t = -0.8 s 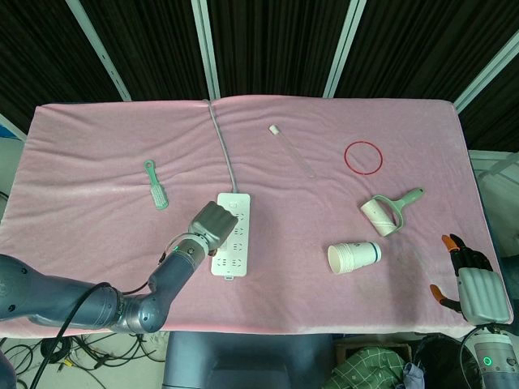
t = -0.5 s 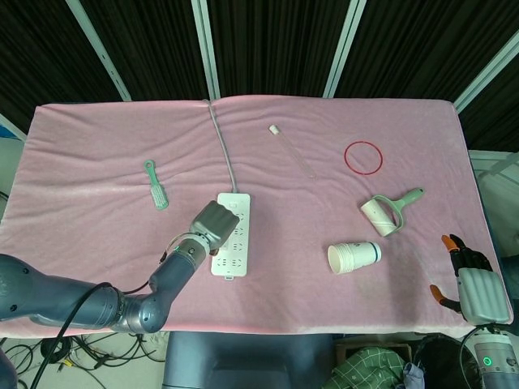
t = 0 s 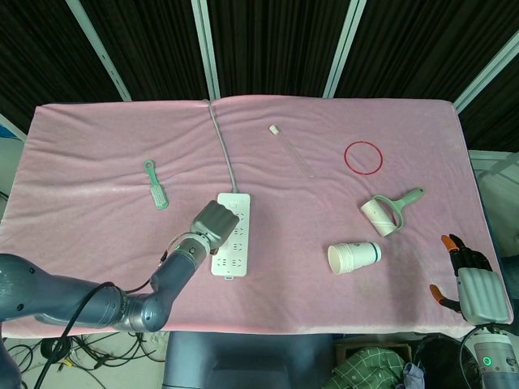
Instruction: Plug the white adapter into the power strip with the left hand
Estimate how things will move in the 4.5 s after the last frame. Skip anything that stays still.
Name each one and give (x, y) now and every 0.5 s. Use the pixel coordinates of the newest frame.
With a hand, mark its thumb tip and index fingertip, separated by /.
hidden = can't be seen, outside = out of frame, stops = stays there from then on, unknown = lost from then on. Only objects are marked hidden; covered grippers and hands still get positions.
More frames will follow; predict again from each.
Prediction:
left robot hand: (217, 250)/(225, 233) (219, 250)/(225, 233) (220, 250)/(226, 234) (222, 251)/(227, 234) (222, 252)/(227, 235) (222, 252)/(227, 235) (222, 252)/(227, 235) (220, 251)/(233, 226) (196, 243)/(220, 201) (165, 231)/(184, 184)

